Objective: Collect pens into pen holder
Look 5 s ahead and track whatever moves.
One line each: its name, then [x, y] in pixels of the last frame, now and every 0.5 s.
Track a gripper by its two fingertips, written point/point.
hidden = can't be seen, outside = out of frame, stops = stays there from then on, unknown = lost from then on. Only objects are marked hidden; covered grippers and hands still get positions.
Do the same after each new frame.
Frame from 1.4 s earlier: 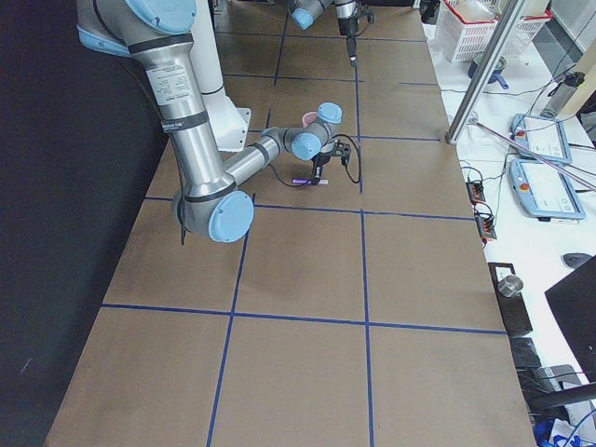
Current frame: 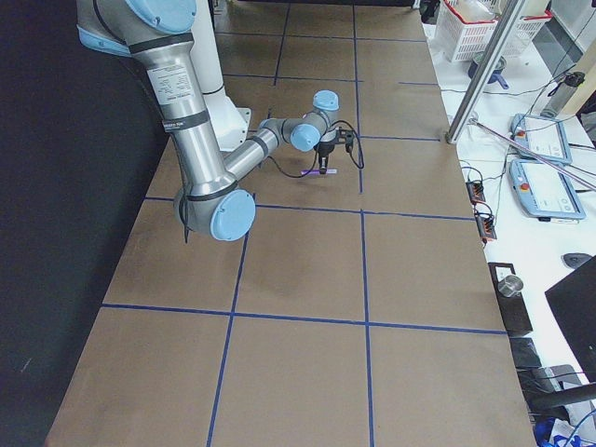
purple marker pen: [319, 171] [327, 152] [336, 133] [341, 117] [332, 112] [322, 106] [317, 106] [315, 112] [313, 118] hidden hidden
robot's left gripper: outside/[368, 1] outside outside/[349, 4] outside/[339, 6] stops
robot's right gripper: [322, 171]/[322, 174] [333, 151]/[334, 154] [341, 132]/[342, 135] [346, 111]/[346, 114] [333, 98]/[334, 101] [323, 100]/[323, 103] [320, 107]/[320, 109] [320, 108]/[320, 111] [318, 100]/[320, 112] [327, 85]/[330, 102] [354, 97]/[357, 115]

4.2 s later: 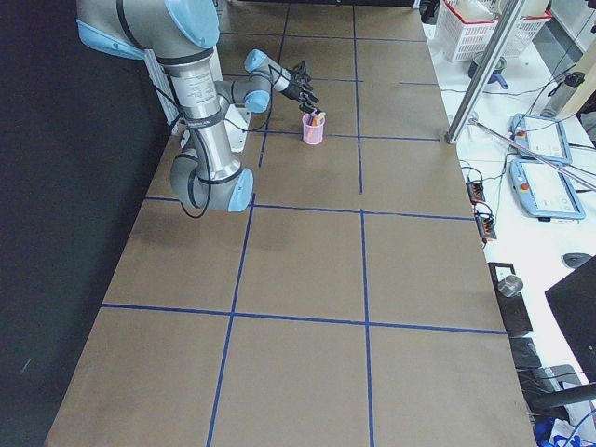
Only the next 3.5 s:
robot's right gripper: [319, 95]/[322, 109] [335, 84]/[337, 102] [358, 107]/[363, 126] [367, 152]/[373, 172] [373, 224]/[382, 250] [362, 272]/[370, 302] [343, 288]/[348, 322] [339, 288]/[343, 322]

